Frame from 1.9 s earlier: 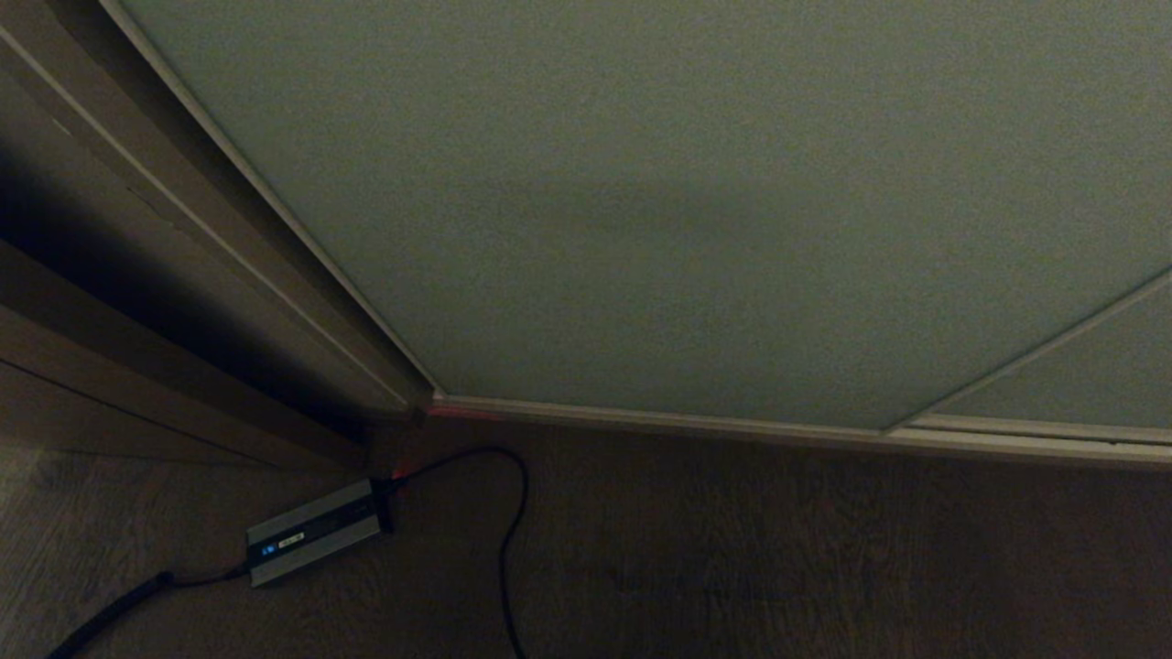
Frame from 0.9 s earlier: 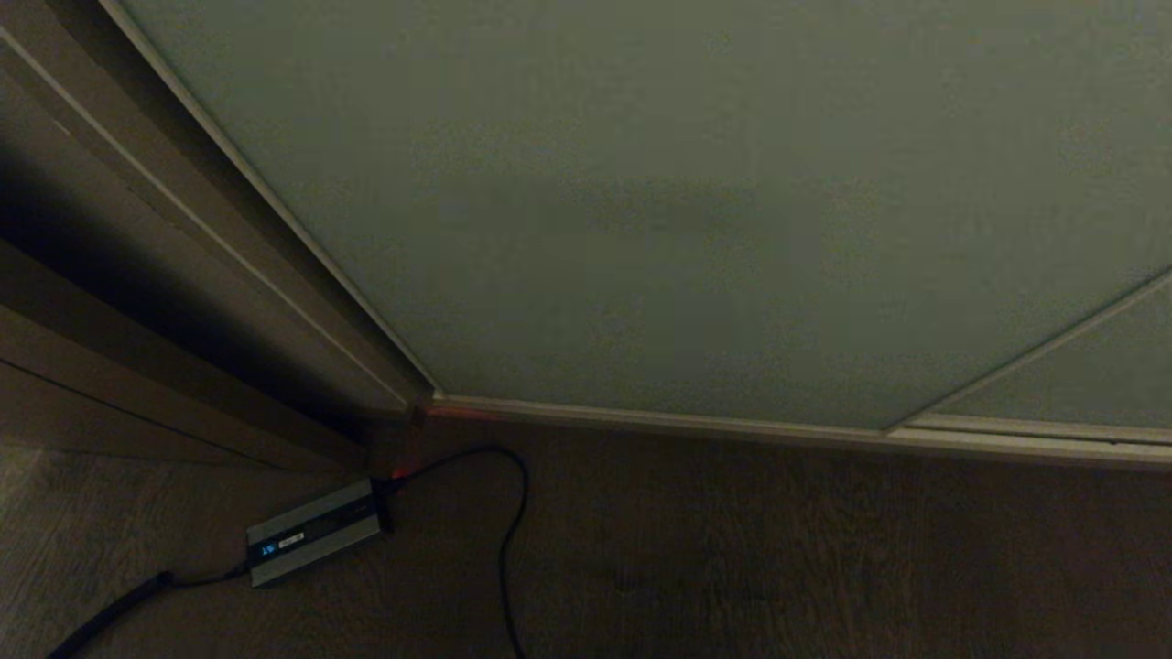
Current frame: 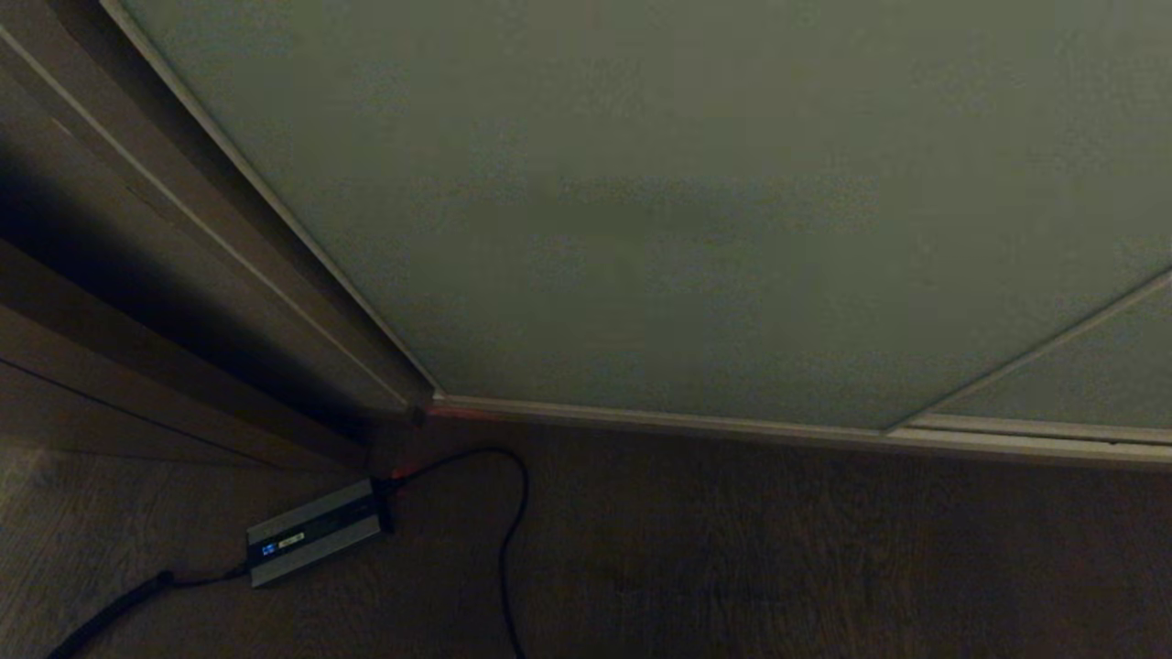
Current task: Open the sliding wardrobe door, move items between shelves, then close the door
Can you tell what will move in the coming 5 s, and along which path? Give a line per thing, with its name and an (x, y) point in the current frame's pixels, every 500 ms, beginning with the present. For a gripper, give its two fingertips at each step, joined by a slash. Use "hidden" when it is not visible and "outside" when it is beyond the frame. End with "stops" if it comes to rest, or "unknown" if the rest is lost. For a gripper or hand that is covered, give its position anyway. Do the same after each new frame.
pale green sliding wardrobe door: (705, 192) (705, 192) (705, 192) (705, 192) (705, 192) (705, 192) (717, 194) (760, 199) (828, 207) (895, 215) (958, 228)
robot's left gripper: outside outside outside outside outside outside outside outside outside outside (286, 25)/(288, 25)

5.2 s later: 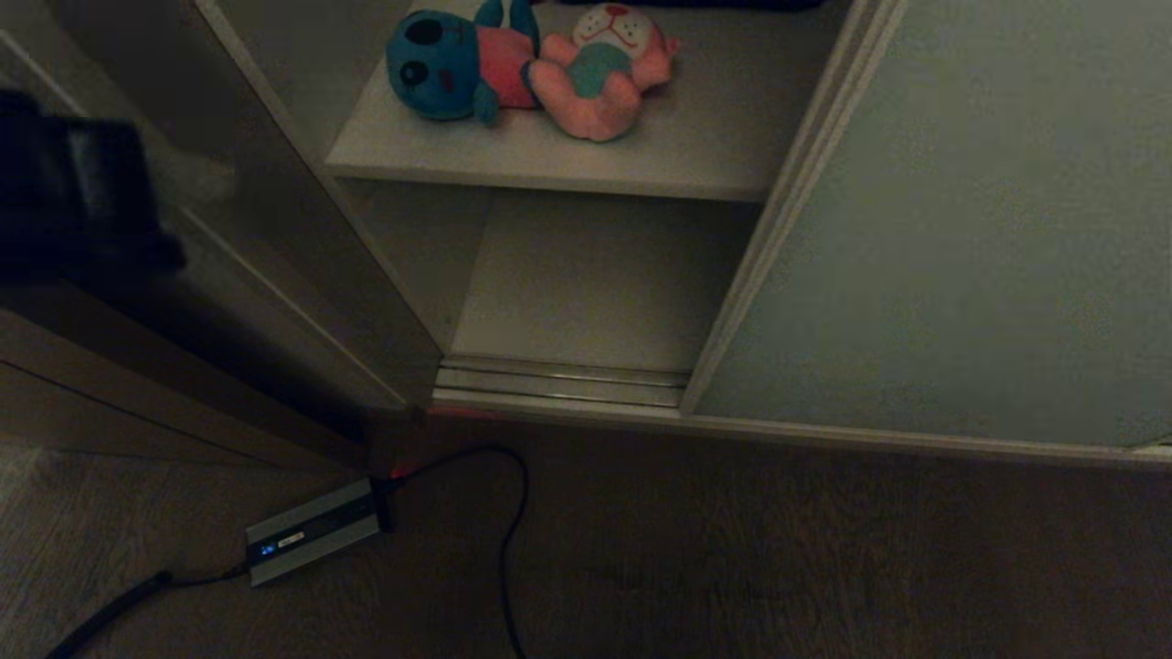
pale green sliding wardrobe door: (980, 236) (1020, 263) (1042, 304) (1051, 333) (1059, 352) (1066, 366) (1070, 372) stops
robot's left gripper: (212, 163)/(214, 164) (60, 463)/(62, 463) (104, 577)/(106, 578) (60, 630)/(62, 631) (5, 276)/(7, 277) (238, 111)/(290, 121) (343, 93)/(420, 90) (371, 97)/(458, 100) (404, 94)/(490, 86) (425, 111)/(507, 103) (452, 109)/(479, 107)

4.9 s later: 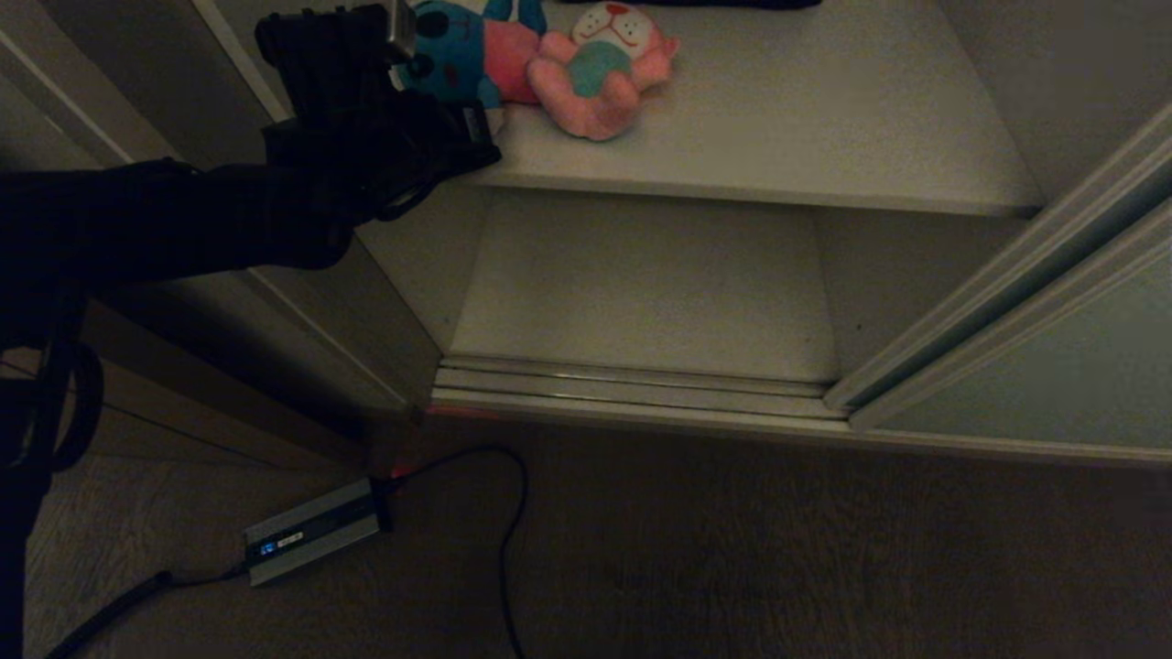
pale green sliding wardrobe door: (1071, 373) (1071, 373) (1071, 373) (1071, 373) (1071, 373) (1071, 373) (1071, 373) (1072, 370) (1074, 360) (1080, 349) (1086, 335)
blue plush toy with pink shirt: (471, 53) (469, 46) (459, 43) (449, 39) (427, 47) (326, 134) (220, 271) (215, 377) (270, 419) (310, 398) (345, 400)
pink plush toy with teal belly: (601, 71) (601, 71) (599, 71) (598, 71) (597, 71) (597, 71) (597, 71) (595, 57) (590, 20) (584, 4) hidden
robot's left gripper: (447, 110)/(485, 106) (460, 86)/(461, 86) (437, 45)/(438, 45) outside (397, 1)/(399, 1) (264, 104)/(266, 104) (111, 272)/(113, 272) (99, 409)/(100, 410) (162, 442)/(163, 443) (223, 420)/(224, 421) (268, 423)/(270, 424)

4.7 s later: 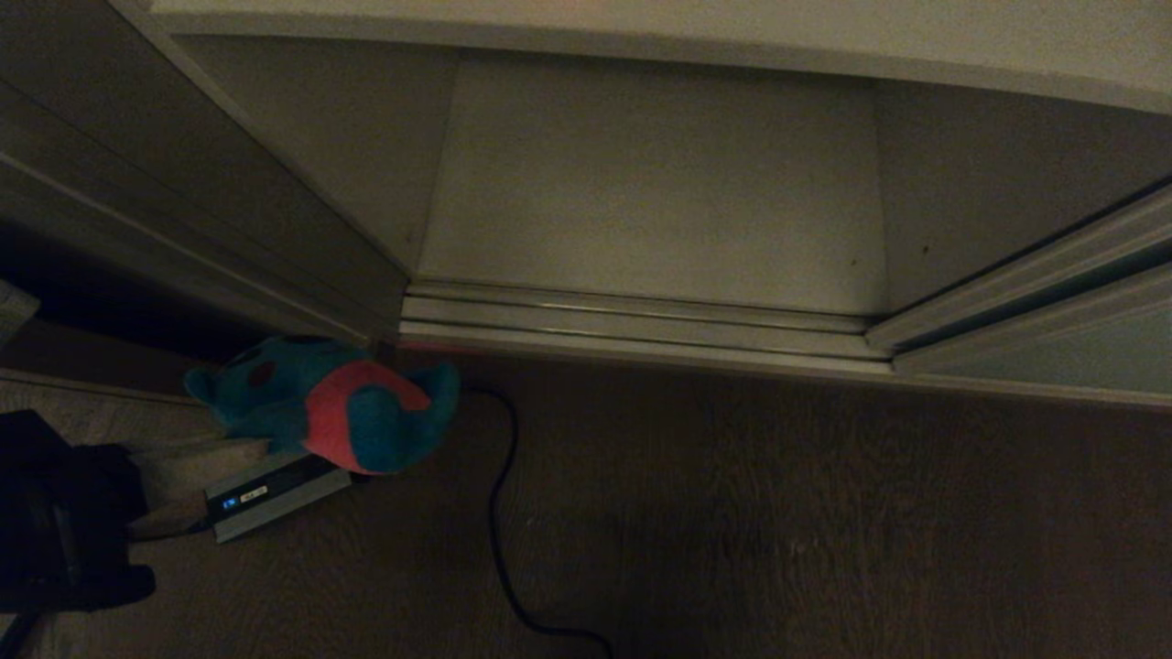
pale green sliding wardrobe door: (1082, 342) (1090, 329) (1099, 317) stops
blue plush toy with pink shirt: (324, 403) (364, 395) (410, 364) (423, 261) (436, 158) (453, 119) (471, 122) (490, 124) (485, 123) (493, 150) (493, 150)
robot's left gripper: (244, 425)/(245, 426) (289, 424)/(291, 425) (344, 382)/(345, 383) (385, 256)/(386, 256) (417, 158)/(418, 158) (444, 156)/(445, 156) (496, 168)/(497, 168) (500, 172)/(523, 172) (472, 137)/(537, 130) (449, 102)/(536, 92) (440, 112)/(492, 110)

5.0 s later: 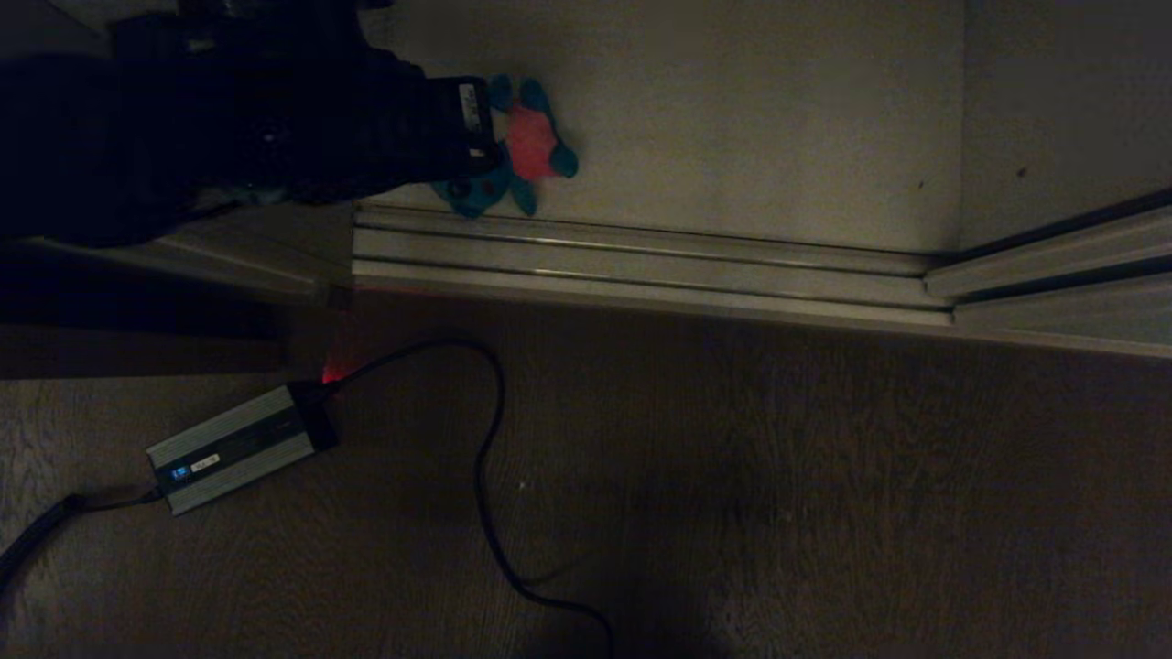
pale green sliding wardrobe door: (1101, 315) (1101, 315) (1101, 315) (1098, 318) (1095, 321) (1092, 327) (1084, 340) (1079, 353) (1074, 362) stops
blue plush toy with pink shirt: (493, 150) (493, 150) (493, 150) (496, 161) (499, 172) (504, 190) (517, 231) (526, 268) (531, 294) stops
robot's left gripper: (440, 112)/(492, 110) (295, 126)/(297, 126) (53, 284)/(55, 285) outside outside outside outside outside outside outside (449, 27)/(478, 20)

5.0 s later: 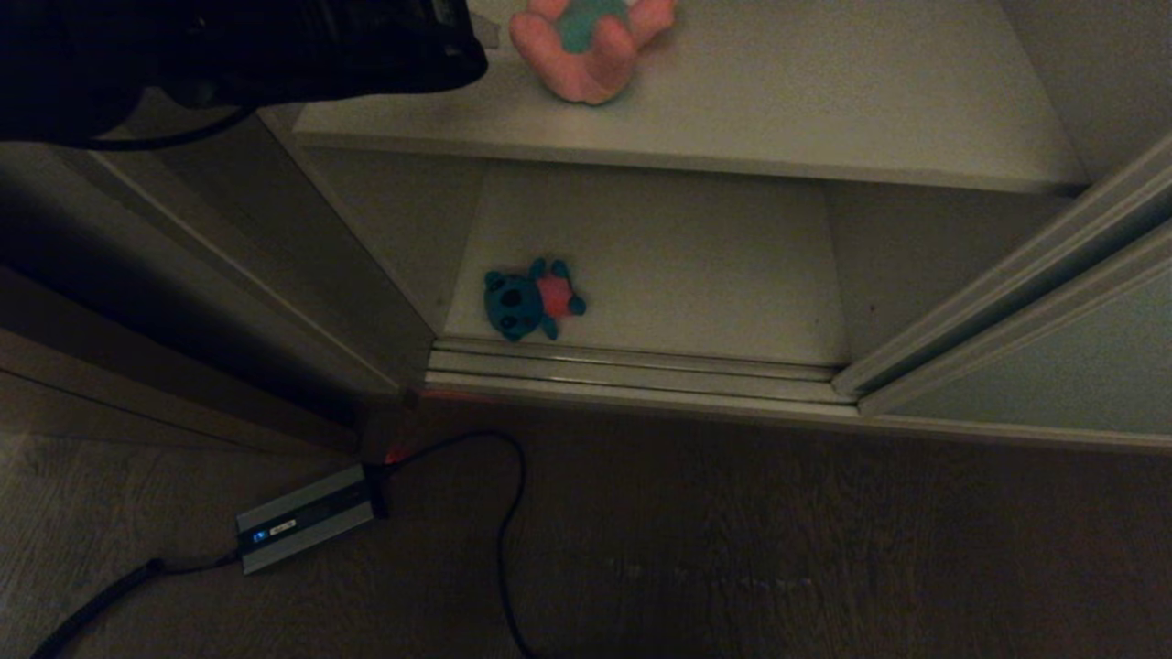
pale green sliding wardrobe door: (1073, 364) (1073, 364) (1073, 364) (1073, 379) (1077, 428) (1077, 428) (1077, 428) (1077, 428) (1077, 426) (1073, 381) (1072, 360)
blue plush toy with pink shirt: (531, 298) (531, 298) (531, 298) (531, 311) (531, 341) (531, 341) (531, 341) (531, 340) (531, 338) (530, 311) (532, 297)
pink plush toy with teal belly: (592, 27) (592, 27) (592, 27) (598, 38) (606, 79) (607, 76) (609, 72) (608, 69) (588, 59) (577, 50) (533, 49)
robot's left gripper: (449, 27)/(478, 20) (486, 42)/(562, 20) (488, 72)/(582, 47) (471, 75)/(571, 51) (478, 88)/(578, 59) (507, 97)/(591, 64) (560, 93)/(576, 86) (559, 63)/(572, 58) (521, 32)/(535, 28) (518, 20)/(533, 17) outside

